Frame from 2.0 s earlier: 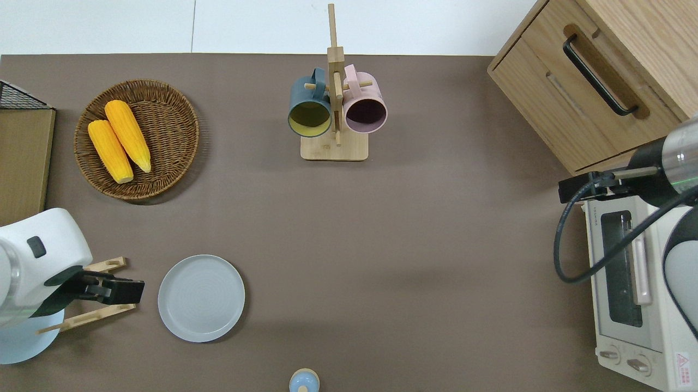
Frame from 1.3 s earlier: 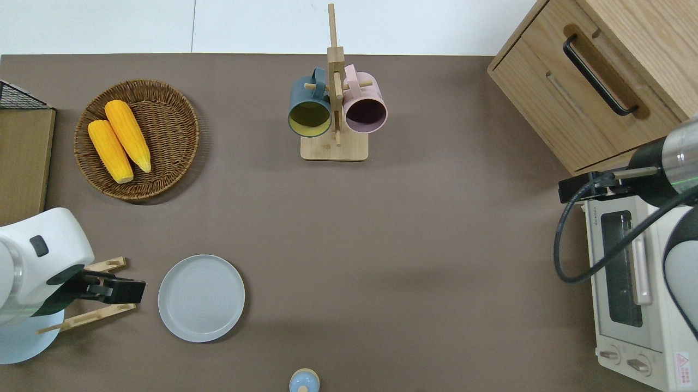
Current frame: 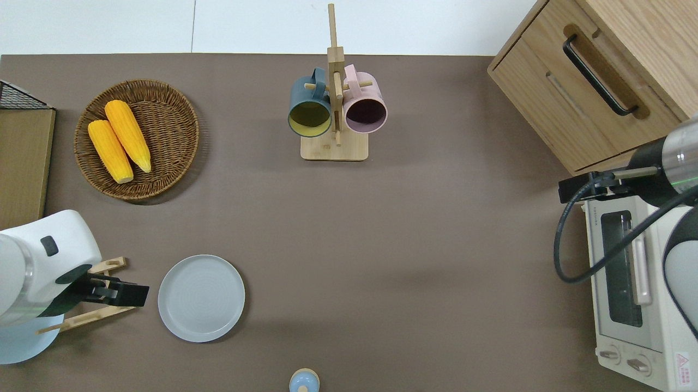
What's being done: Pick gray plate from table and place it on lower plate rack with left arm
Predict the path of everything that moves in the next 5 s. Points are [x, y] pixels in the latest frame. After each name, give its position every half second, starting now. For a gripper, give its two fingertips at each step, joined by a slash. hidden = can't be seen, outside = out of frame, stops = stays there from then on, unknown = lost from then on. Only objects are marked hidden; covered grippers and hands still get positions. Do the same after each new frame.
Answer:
robot's left gripper: [155, 296]/[101, 286] [177, 292]/[128, 283] [188, 290]/[142, 283] [196, 288]/[153, 283] [201, 283]/[161, 278] [189, 278]/[150, 272] [193, 278]/[155, 272] [196, 276]/[158, 271] [193, 276]/[166, 272] [184, 274]/[177, 273] [181, 274]/[180, 274]

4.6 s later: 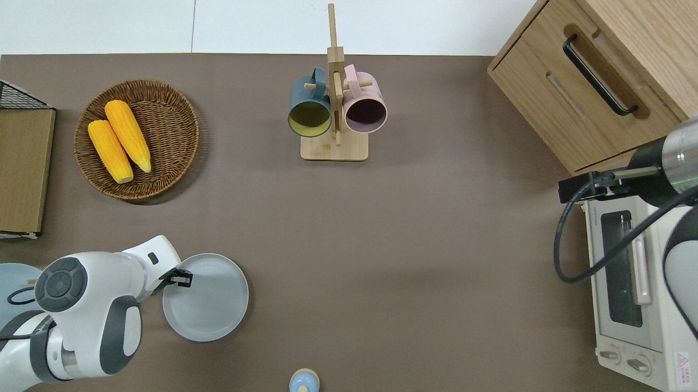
gray plate: [205, 297] [203, 298] [200, 299] [190, 310] [171, 327] [136, 333] [112, 329] [94, 323] [83, 312] [76, 307] [73, 301]
robot's left gripper: [184, 274]/[177, 273] [181, 274]/[180, 274] [170, 285]/[169, 285] [145, 301]/[145, 301] [121, 320]/[121, 320] [87, 325]/[87, 325] [58, 329]/[57, 329] [42, 329]/[42, 329] [21, 329]/[20, 329] [28, 331]/[28, 331] [25, 325]/[24, 325]

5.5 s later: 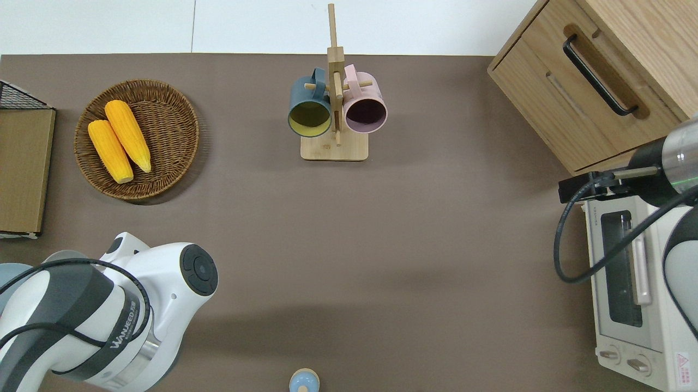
robot's left gripper: [31, 316]/[30, 317] [32, 312]/[32, 312] [43, 309]/[43, 310] [52, 307]/[36, 312] [74, 297]/[22, 314] [93, 273]/[36, 298] [146, 267]/[91, 291] [176, 253]/[118, 264] [157, 233]/[100, 242] [150, 219]/[88, 227] [154, 227]/[92, 228]

